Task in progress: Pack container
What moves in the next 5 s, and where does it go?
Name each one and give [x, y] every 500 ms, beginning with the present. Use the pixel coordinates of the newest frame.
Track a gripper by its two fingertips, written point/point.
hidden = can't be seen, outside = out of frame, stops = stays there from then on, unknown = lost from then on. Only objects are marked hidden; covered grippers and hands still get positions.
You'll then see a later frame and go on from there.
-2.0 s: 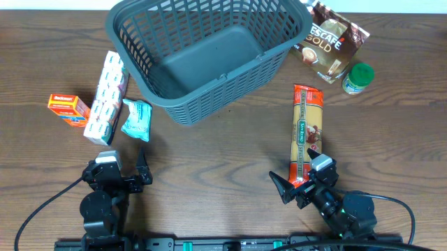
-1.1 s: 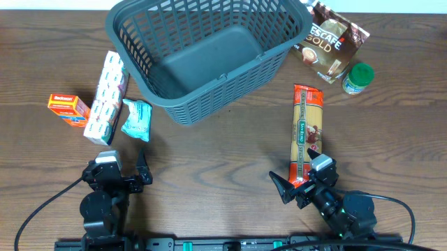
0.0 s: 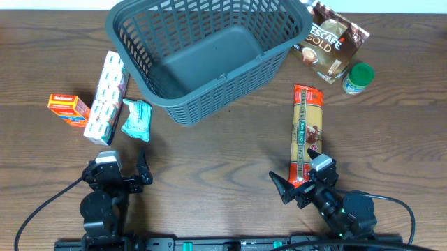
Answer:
grey plastic basket: [208, 56] [208, 56] [208, 56] [208, 56] [208, 56] [208, 56] [214, 57] [221, 59] [223, 60] stops
robot's right gripper: [275, 171]/[305, 153] [275, 167]/[295, 163] [266, 174]/[285, 171] [271, 112]/[298, 107] [274, 27]/[303, 21] [280, 27]/[280, 27] [289, 50]/[289, 50] [286, 71]/[286, 71] [278, 78]/[278, 78] [269, 82]/[269, 82] [271, 82]/[271, 82]

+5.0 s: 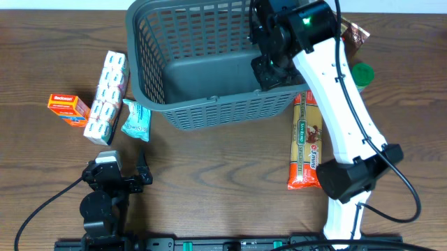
brown Nescafe Gold pouch: [330, 41] [330, 41] [330, 41] [330, 41] [330, 41] [329, 41] [338, 32] [349, 21] [341, 21] [312, 35] [281, 47]
robot's right gripper: [271, 82]/[271, 82] [279, 94]/[279, 94] [344, 56]/[344, 56] [388, 25]/[424, 21] [348, 32]/[380, 20] [327, 45]/[351, 35] [334, 38]/[334, 38] [354, 15]/[354, 15] outside [328, 18]/[328, 18] [300, 29]/[300, 29]

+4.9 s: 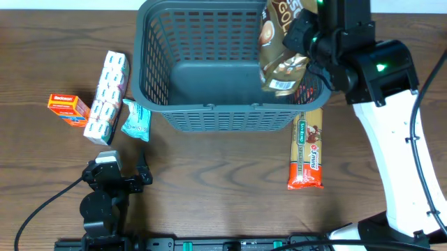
brown Nescafe Gold pouch: [286, 43] [262, 62] [234, 77] [230, 79] [226, 81] stops
small jar with green lid: hidden hidden [358, 78] [358, 78] [358, 78] [356, 78] [352, 78] [352, 59] hidden hidden [278, 40]
robot's right gripper: [299, 29]/[299, 29] [293, 10]/[337, 24] [393, 6]/[445, 26] [384, 33]/[422, 46] [350, 62]/[381, 73] [344, 77]/[366, 84] [348, 77]/[363, 82] [339, 66]/[351, 72] outside [292, 15]/[312, 13] [272, 28]/[299, 27]

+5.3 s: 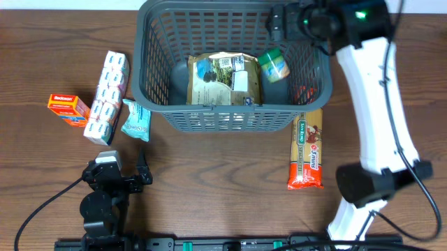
grey plastic basket: [231, 64] [231, 64] [231, 64] [231, 64] [222, 63] [220, 63] [220, 63] [219, 63] [217, 63] [215, 62] [197, 63]
brown Nescafe Gold pouch: [224, 82] [224, 82] [224, 82] [224, 82] [218, 81] [217, 81] [217, 81] [215, 81] [213, 80] [211, 80] [196, 79]
small jar with green lid: [273, 65] [272, 74] [274, 75] [274, 75] [270, 76] [267, 77] [267, 77] [266, 76] [265, 75] [263, 74] [247, 71]
orange spaghetti packet: [307, 137] [307, 137] [307, 137] [307, 137] [307, 137] [307, 137] [307, 137] [311, 111] [317, 68] [324, 25] hidden
robot's right gripper: [276, 23]/[317, 20] [363, 30]/[414, 38] [369, 55]/[406, 70] [310, 95]/[340, 101] [291, 109]/[322, 109] [289, 116]/[319, 117] [297, 117]/[315, 117] [306, 112]/[307, 112] [334, 69]/[335, 69] outside outside

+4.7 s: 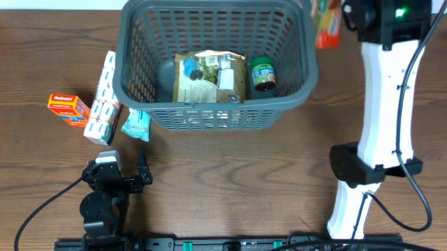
grey plastic basket: [214, 62] [185, 63] [180, 63] [180, 63] [180, 63] [180, 63] [181, 63] [183, 63] [198, 62] [235, 59] [251, 58]
brown Nescafe Gold pouch: [210, 79] [186, 79] [182, 79] [182, 79] [182, 79] [182, 79] [183, 79] [184, 79] [196, 79] [224, 77] [237, 76]
small jar with green lid: [263, 73] [236, 70] [234, 70] [233, 70] [233, 70] [234, 69] [234, 68] [236, 69] [246, 67] [274, 63] [287, 63]
orange spaghetti packet: [327, 8] hidden hidden hidden [199, 71] [197, 78] [197, 79] [199, 79] [211, 78] [241, 76] [254, 75]
small teal packet: [137, 120] [126, 123] stops
robot's right gripper: outside outside outside outside [179, 28]/outside [256, 21]/[299, 12] [258, 38]/[296, 35] [268, 51]/[304, 49] [280, 50]/[316, 51] [319, 45]/[357, 50] [333, 45]/[369, 51]

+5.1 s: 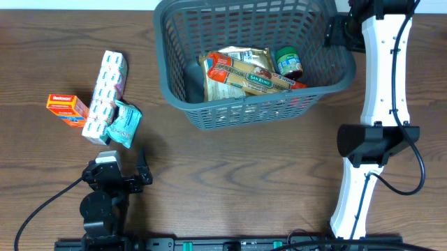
robot's left gripper: [104, 153]/[141, 149] [104, 153]/[141, 149] [104, 153]/[141, 149] [105, 153]/[141, 149] [105, 153]/[141, 149] [104, 153]/[141, 149] [104, 153]/[141, 149] [112, 153]/[146, 149] [103, 153]/[136, 139] [96, 121]/[129, 101] [65, 122]/[87, 86]
robot's right gripper: [336, 45]/[365, 50] [345, 35]/[386, 41] [358, 27]/[411, 29] [346, 83]/[397, 78] [349, 143]/[401, 137] [347, 149]/[398, 144] stops

